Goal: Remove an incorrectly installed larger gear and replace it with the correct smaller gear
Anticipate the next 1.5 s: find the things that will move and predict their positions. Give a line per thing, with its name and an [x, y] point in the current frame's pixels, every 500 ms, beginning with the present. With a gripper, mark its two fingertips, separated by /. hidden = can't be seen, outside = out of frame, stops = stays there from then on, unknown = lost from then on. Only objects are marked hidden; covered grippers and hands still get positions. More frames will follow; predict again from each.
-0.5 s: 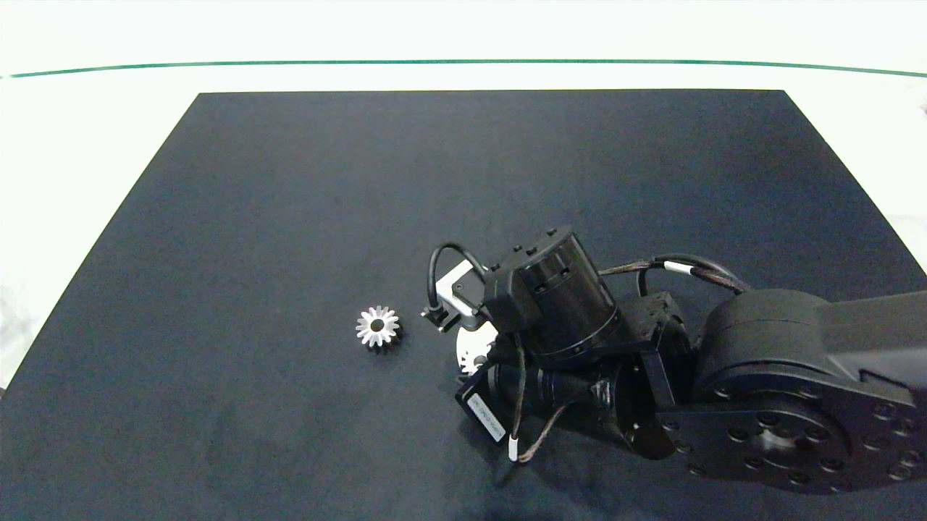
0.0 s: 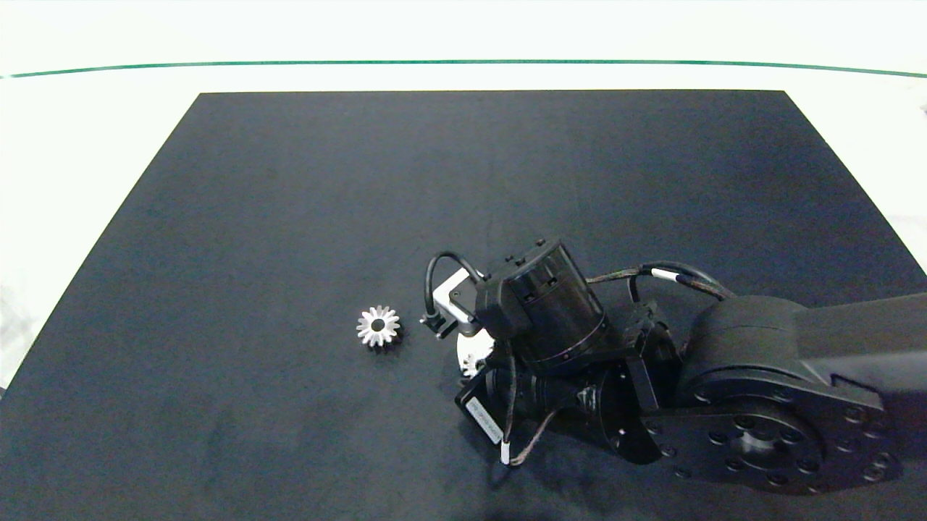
robot's right gripper: [483, 359]/[485, 357] [452, 388]/[515, 327] [462, 376]/[530, 322] [560, 338]/[635, 296]

